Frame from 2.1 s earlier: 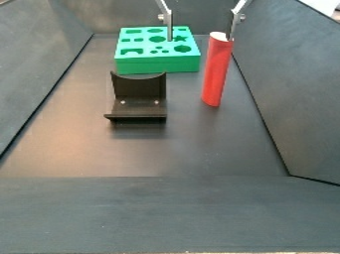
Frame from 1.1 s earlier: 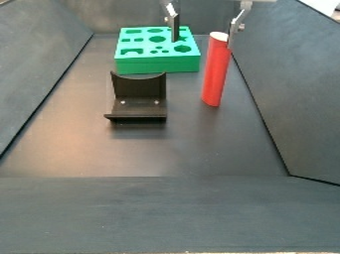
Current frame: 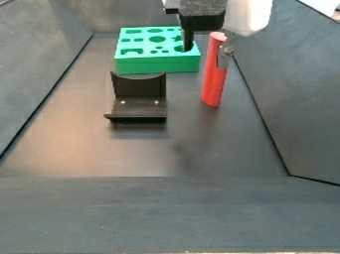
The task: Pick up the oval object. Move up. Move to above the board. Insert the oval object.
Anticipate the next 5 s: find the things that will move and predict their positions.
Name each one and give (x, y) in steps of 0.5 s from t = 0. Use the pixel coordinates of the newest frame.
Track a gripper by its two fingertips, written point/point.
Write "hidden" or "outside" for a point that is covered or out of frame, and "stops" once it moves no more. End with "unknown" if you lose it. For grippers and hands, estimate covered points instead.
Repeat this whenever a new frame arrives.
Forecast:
red oval peg: (217, 69) (217, 69) (217, 69) (217, 69) (217, 69) (217, 71) (216, 69) (218, 51) (225, 35) (234, 16) hidden
gripper: (189, 51)/(219, 66) (195, 52)/(223, 67) (204, 53)/(230, 69) (205, 51)/(229, 67) (213, 59)/(227, 69) (214, 60)/(225, 68) (213, 59)/(224, 66) (215, 45)/(227, 52) (223, 25)/(237, 30) outside/(248, 0) outside

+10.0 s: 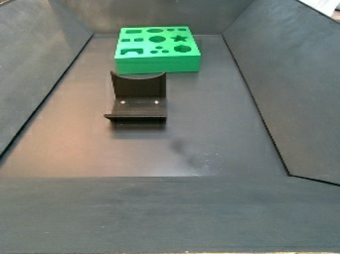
red oval peg: hidden hidden (152, 0) (149, 0) (150, 0) (154, 2) (156, 4) (157, 6) (157, 10) (159, 16) (159, 17)
gripper: outside outside outside outside outside outside outside outside (150, 1)/(162, 1) (153, 5)/(165, 6) (153, 7)/(164, 8)

